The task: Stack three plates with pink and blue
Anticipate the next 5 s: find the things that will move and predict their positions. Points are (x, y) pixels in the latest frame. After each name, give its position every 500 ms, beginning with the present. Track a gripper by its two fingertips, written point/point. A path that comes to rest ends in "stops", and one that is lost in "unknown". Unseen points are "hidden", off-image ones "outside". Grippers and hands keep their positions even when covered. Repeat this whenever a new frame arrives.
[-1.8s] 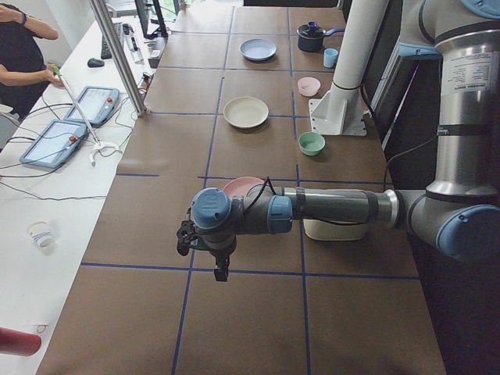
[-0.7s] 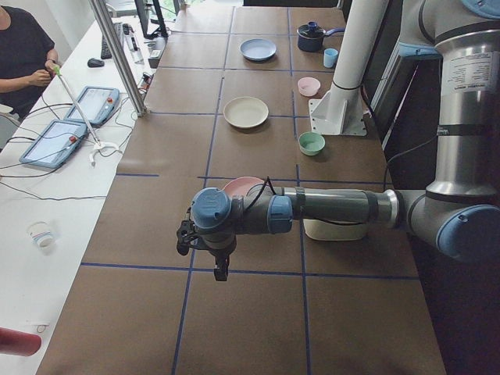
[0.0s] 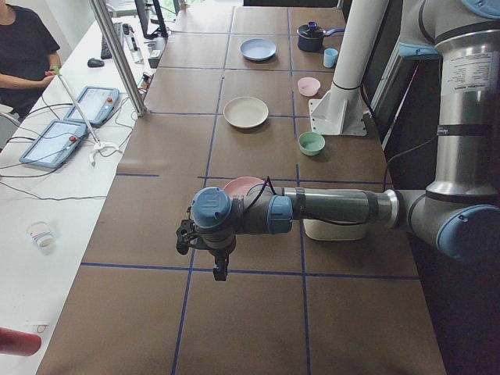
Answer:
pink plate: (248, 201) (248, 201) (248, 201) (248, 201) (248, 201) (248, 201) (248, 201) (248, 201) (246, 200) (247, 191) (236, 169)
robot's left gripper: (225, 274)/(228, 244) (224, 273)/(228, 244) (225, 270)/(227, 242) (232, 252)/(231, 226) (242, 239)/(240, 216) (246, 232)/(244, 210) (249, 237)/(247, 217) (249, 233)/(248, 221) (249, 227)/(248, 223) (254, 218)/(254, 218) (240, 198)/(240, 198)

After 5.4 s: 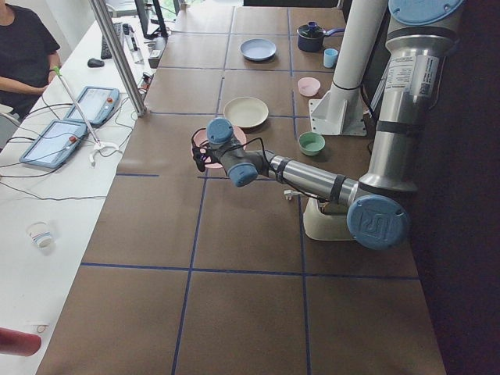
pink plate: (220, 146) (223, 124) (238, 110) (242, 111) stops
robot's left gripper: (228, 168)/(227, 167) (233, 142)/(233, 141) (249, 124)/(249, 123) (259, 121)/(258, 120) (261, 122)/(259, 119) (259, 123)/(252, 108) (257, 121)/(251, 105) (256, 135)/(252, 118) (257, 146)/(253, 128) stops
robot's right gripper: (249, 2)/outside (249, 2)/outside (248, 1)/outside (248, 1)/outside (249, 2)/outside (249, 4)/outside (252, 18)/(253, 13) (254, 33)/(256, 28) (257, 41)/(258, 35) (258, 44)/(259, 40) (259, 43)/(259, 43)

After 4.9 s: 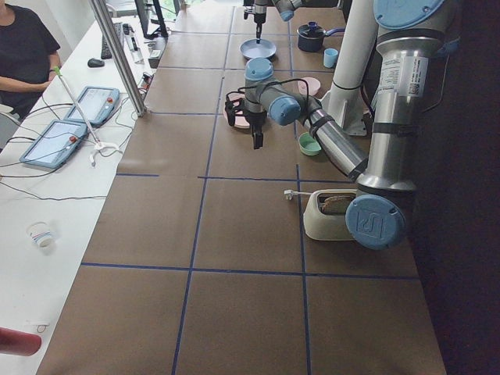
blue plate: (258, 49) (250, 48) (243, 46) (238, 53) (241, 86) (243, 96) (245, 106) stops
robot's left gripper: (256, 148)/(252, 130) (257, 151)/(253, 132) (257, 167)/(252, 148) (244, 198)/(243, 177) (235, 220)/(236, 196) (234, 222)/(235, 197) (234, 222)/(234, 197) (234, 223)/(235, 199) (231, 248)/(235, 221) (233, 268)/(237, 240) (235, 272)/(239, 243)
robot's right gripper: (259, 44)/(259, 43) (258, 41)/(258, 41) (249, 33)/(249, 33) (240, 44)/(240, 44) (246, 79)/(246, 78) (252, 91)/(253, 90) (251, 91)/(252, 90) (243, 82)/(247, 78) (242, 56)/(242, 48) (245, 27)/(242, 20) (250, 7)/(246, 2)

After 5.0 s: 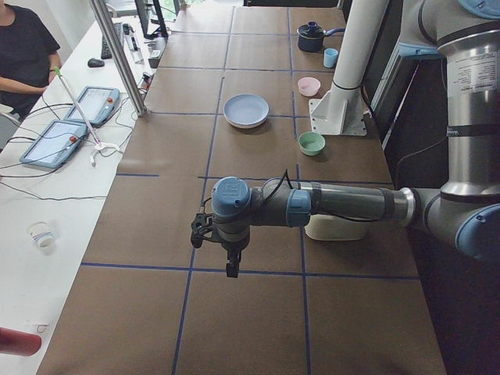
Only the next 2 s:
robot's left gripper: (235, 272)/(239, 243) (239, 275)/(242, 246) (241, 279)/(243, 250) stops

